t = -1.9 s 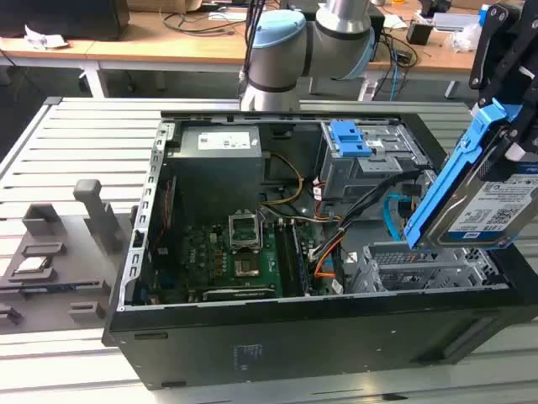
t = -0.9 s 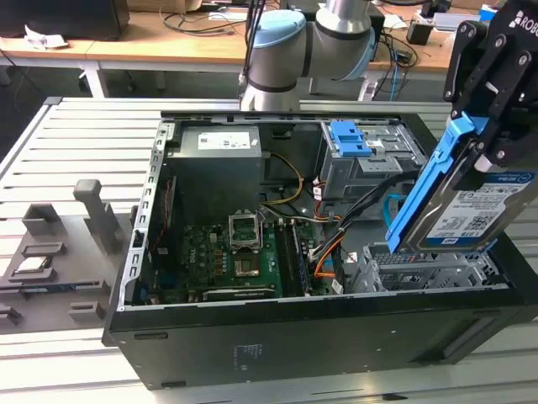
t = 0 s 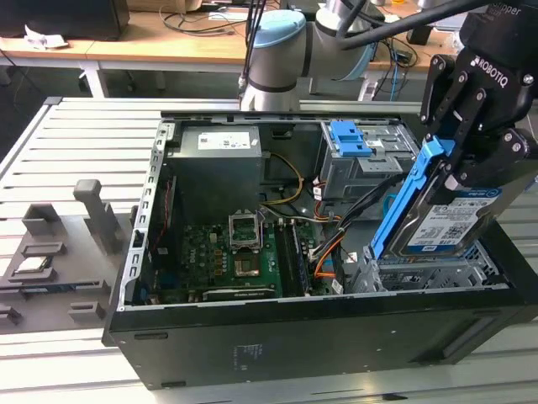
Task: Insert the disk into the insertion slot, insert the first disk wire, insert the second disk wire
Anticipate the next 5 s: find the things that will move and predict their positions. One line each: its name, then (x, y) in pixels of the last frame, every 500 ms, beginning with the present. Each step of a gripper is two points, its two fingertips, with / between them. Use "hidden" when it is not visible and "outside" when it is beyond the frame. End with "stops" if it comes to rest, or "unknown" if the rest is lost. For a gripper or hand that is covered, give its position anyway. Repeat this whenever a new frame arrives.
hard disk in blue caddy: (447, 205) (445, 209) (439, 217) (430, 232) (420, 247) (411, 261) (401, 276) stops
black two-finger gripper: (439, 201)/(434, 192) (436, 206)/(431, 197) (433, 212)/(427, 201) (429, 218)/(421, 204) (425, 224)/(415, 207) (422, 230)/(409, 209) (418, 237)/(403, 212) (414, 229)/(407, 217) (413, 226)/(409, 219) stops

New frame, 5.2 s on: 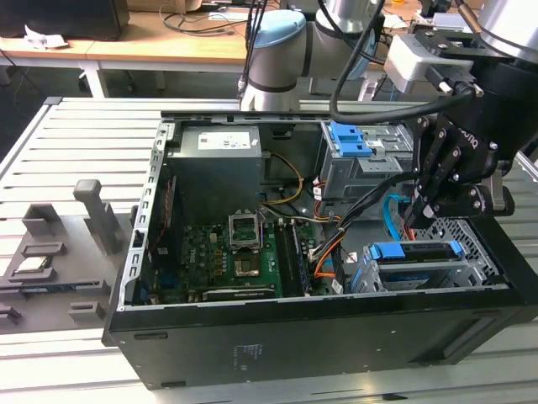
black two-finger gripper: (418, 226)/(414, 220) (441, 221)/(436, 215) (456, 211)/(451, 205) (439, 190)/(435, 185) (428, 184)/(425, 179) (422, 183)/(418, 177) (422, 186)/(416, 177) (423, 190)/(414, 177) (422, 194)/(412, 181) (420, 199)/(410, 189) (419, 200)/(410, 191)

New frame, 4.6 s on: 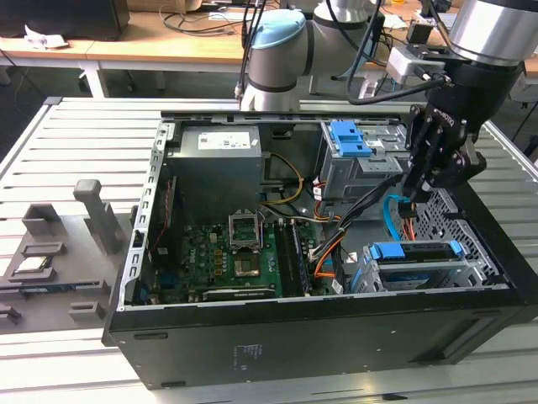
multicoloured power cable with black connectors: (409, 211) (409, 211) (408, 211) (409, 215) (413, 224) (416, 227) (418, 229) (420, 231) stops
black two-finger gripper: (419, 200)/(409, 190) (419, 200)/(410, 191) (418, 199)/(412, 192) (420, 205)/(416, 200) (428, 223)/(423, 217) (432, 231)/(427, 225) (436, 236)/(430, 230) (439, 241)/(433, 235) stops

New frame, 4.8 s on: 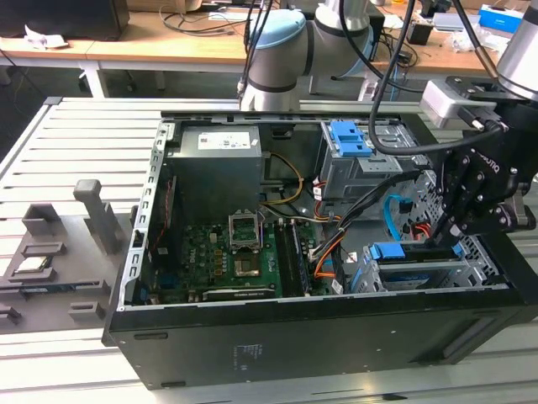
black two-finger gripper: (441, 245)/(435, 239) (442, 243)/(437, 238) (444, 242)/(438, 236) (443, 243)/(437, 237) (442, 244)/(436, 238) (441, 245)/(436, 240) (441, 247)/(435, 242) (444, 244)/(438, 236) (454, 228)/(448, 221) (459, 221)/(453, 215) (460, 217)/(454, 210)

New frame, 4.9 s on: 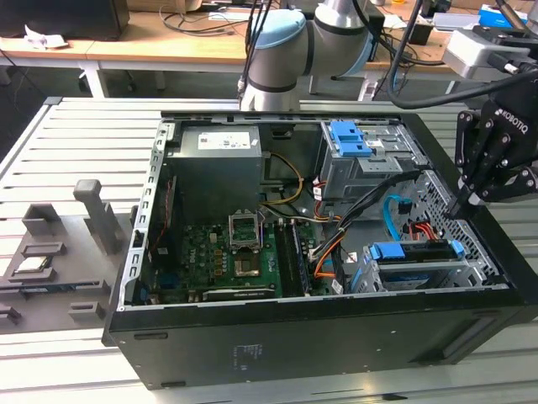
black two-finger gripper: (461, 217)/(455, 211) (457, 216)/(449, 207) (453, 215)/(443, 202) (449, 214)/(437, 198) (445, 212)/(431, 194) (424, 213)/(412, 194) (404, 214)/(395, 197) (402, 213)/(397, 204) (403, 215)/(399, 209) (405, 219)/(400, 213) (406, 223)/(402, 217)

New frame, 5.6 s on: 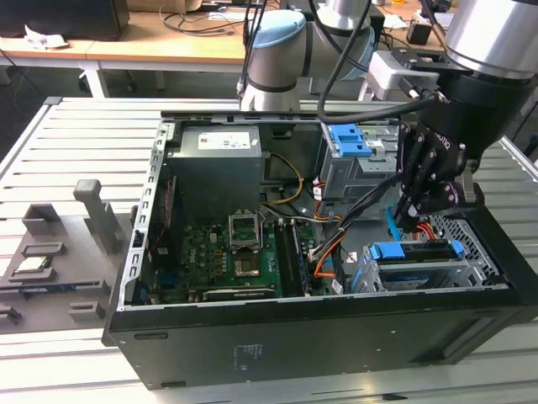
black two-finger gripper: (406, 227)/(402, 221) (410, 234)/(405, 228) (412, 238)/(408, 232) (414, 238)/(409, 232) (415, 238)/(411, 232) (416, 239)/(412, 233) (417, 239)/(413, 233) (419, 240)/(414, 234) (420, 240)/(416, 234) (422, 243)/(418, 237) (424, 245)/(420, 239)

